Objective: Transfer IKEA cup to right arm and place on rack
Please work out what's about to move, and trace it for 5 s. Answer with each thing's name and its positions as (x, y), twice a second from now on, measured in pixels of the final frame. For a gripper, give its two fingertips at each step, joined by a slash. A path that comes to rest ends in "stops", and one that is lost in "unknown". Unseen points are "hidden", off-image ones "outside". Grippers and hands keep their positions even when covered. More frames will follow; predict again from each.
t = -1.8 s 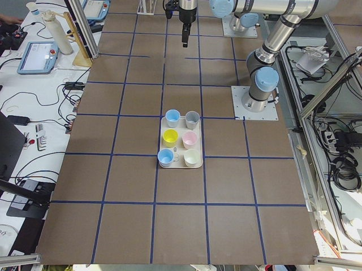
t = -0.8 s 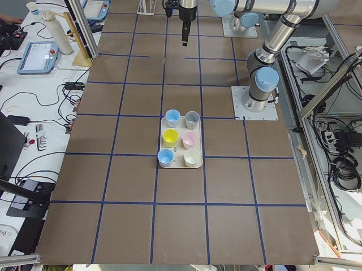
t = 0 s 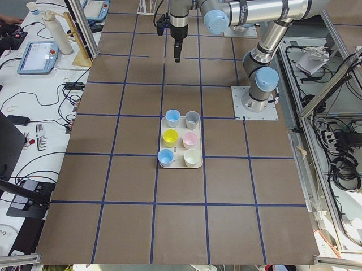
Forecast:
robot's left gripper: (178, 62)/(180, 50) (170, 88)/(175, 75) (165, 110)/(172, 98) (163, 118)/(169, 108) (163, 121)/(168, 113) (163, 123)/(169, 115) (165, 123)/(169, 117) (167, 121)/(167, 120) (166, 111)/(166, 111) (166, 74)/(167, 74) (168, 35)/(168, 35)

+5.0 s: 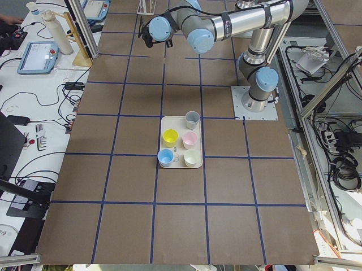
robot's left gripper: (168, 35)/(168, 34) (169, 13)/(169, 13) outside outside outside outside outside outside (178, 1)/outside (180, 31)/(173, 14) (185, 54)/(182, 39)

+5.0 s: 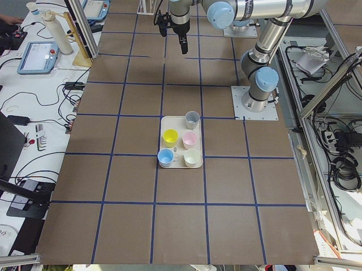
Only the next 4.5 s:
robot's left gripper: (185, 54)/(182, 40) (188, 55)/(187, 42) (190, 54)/(191, 42) (189, 55)/(189, 43) stops

